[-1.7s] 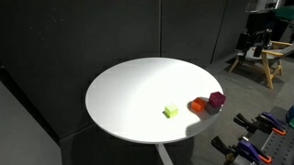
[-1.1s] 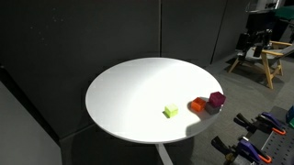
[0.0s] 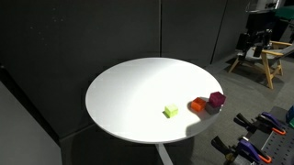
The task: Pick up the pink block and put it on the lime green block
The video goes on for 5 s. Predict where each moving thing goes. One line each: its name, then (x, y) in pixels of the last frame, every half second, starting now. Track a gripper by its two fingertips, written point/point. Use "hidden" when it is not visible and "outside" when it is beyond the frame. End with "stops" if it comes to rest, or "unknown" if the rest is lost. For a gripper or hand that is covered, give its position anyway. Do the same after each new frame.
gripper: (257, 58)/(242, 62) (253, 56)/(239, 60) (239, 57)/(226, 62) (231, 68)/(220, 73) (228, 74)/(216, 78) (229, 76)/(216, 81) (229, 77)/(216, 82) (228, 81)/(215, 86) (226, 86)/(213, 91) (226, 91)/(214, 96) (226, 92)/(213, 97)

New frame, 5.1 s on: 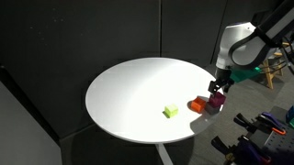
pink block: (217, 99) (217, 99) (219, 100) (221, 99) (223, 93) (216, 90) (208, 87) (200, 89) (192, 95) (187, 96) (186, 96)
gripper: (225, 92)/(213, 97) (225, 94)/(213, 99) (222, 98)/(215, 101) (225, 99)/(218, 102) (227, 92)/(221, 96) (222, 84)/(216, 88) (212, 81)/(206, 85) (203, 88)/(198, 93) (195, 93)/(191, 98) (190, 93)/(186, 98) (189, 93)/(185, 98)

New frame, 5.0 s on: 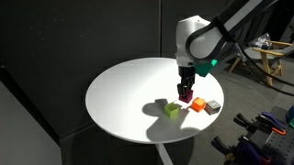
pink block: (186, 96) (185, 96) (184, 96) (180, 97) (175, 98) (173, 101) stops
gripper: (189, 93)/(185, 98) (189, 93)/(185, 98) (188, 93)/(183, 98) (183, 94)/(179, 99) (178, 95)/(174, 100) (176, 97)/(172, 103) (175, 98)/(171, 104) (176, 94)/(170, 104) (179, 90)/(172, 100) (184, 85)/(175, 93) (195, 78)/(184, 85)

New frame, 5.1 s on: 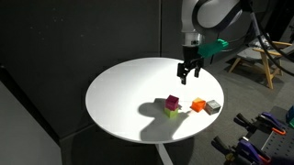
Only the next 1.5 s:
gripper: (197, 77)/(185, 83) (205, 68)/(192, 73) (211, 63)/(196, 67) (212, 64)/(199, 69)

